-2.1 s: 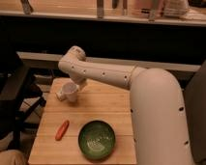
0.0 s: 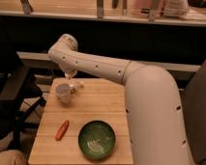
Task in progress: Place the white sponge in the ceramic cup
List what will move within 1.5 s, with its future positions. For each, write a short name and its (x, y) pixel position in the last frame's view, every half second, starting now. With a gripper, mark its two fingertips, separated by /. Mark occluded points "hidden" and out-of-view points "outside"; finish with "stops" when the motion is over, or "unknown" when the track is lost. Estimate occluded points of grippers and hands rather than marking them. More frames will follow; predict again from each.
robot gripper: (67, 78)/(70, 79) (61, 86)/(67, 88) (59, 90)/(65, 93) (59, 91)/(65, 93)

